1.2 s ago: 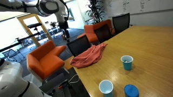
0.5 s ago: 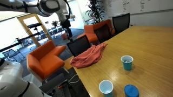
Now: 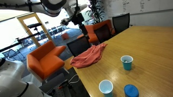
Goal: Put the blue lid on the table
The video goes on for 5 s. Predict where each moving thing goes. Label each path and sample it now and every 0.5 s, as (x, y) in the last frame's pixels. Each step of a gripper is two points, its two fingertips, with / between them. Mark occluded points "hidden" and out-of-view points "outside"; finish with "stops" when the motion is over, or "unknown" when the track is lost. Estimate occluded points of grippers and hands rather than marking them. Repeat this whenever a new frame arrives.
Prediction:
gripper: (89, 39)/(86, 36) (103, 54)/(101, 47) (112, 72)/(112, 61) (114, 71)/(114, 60) (125, 84)/(124, 72) (132, 92)/(129, 78) (131, 93)/(128, 79) (131, 96)/(127, 82) outside/(128, 84) outside/(128, 84) outside/(129, 86)

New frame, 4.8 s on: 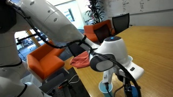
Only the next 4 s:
blue lid: (132, 92) (131, 90) (129, 76) (117, 63) (104, 60) (101, 64) (103, 68) (103, 69) (104, 70)
gripper: outside/(128, 86) (132, 96)/(129, 85) (131, 82)/(127, 72) (118, 66)/(114, 61) (105, 61)/(100, 58) (103, 65)/(98, 64) (106, 68)/(99, 67) (108, 62)/(101, 60) (107, 56)/(102, 53)

